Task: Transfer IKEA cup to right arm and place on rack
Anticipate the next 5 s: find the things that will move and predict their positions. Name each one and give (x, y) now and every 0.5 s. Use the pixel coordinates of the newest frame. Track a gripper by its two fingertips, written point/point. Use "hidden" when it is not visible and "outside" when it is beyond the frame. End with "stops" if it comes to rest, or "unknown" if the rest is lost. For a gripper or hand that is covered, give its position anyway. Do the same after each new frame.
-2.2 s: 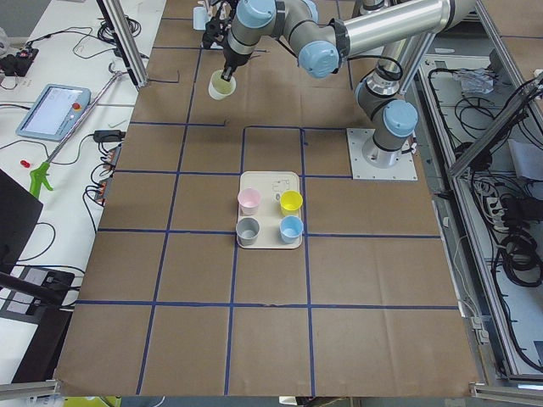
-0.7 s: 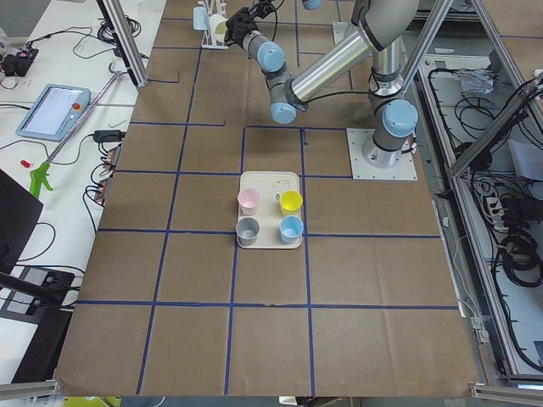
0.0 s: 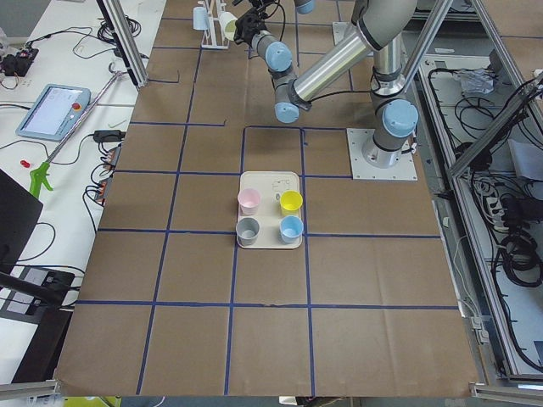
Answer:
cream plastic cup: (228, 25) (229, 25) (229, 25) (229, 25) (229, 25) (229, 25) (228, 24) (226, 21) (217, 8) hidden hidden
robot's left gripper: (239, 22)/(240, 21) (240, 22)/(240, 21) (240, 22)/(240, 21) (240, 22)/(240, 21) (240, 22)/(240, 21) (237, 22)/(241, 18) (229, 33)/(246, 16) (222, 49)/(236, 28) (210, 67)/(216, 41) (219, 73)/(217, 50) (249, 72)/(245, 54)
robot's right gripper: (234, 6)/(244, 26) (228, 11)/(239, 31) (224, 14)/(235, 34) (223, 17)/(234, 35) (223, 18)/(232, 34) (222, 18)/(229, 31) (222, 18)/(229, 32) (218, 13)/(225, 27) outside/(215, 8) outside outside

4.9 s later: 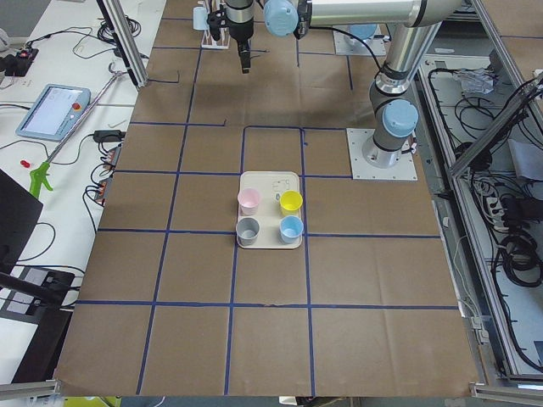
robot's left gripper: (246, 73)/(242, 54) (256, 68)/(255, 53) stops

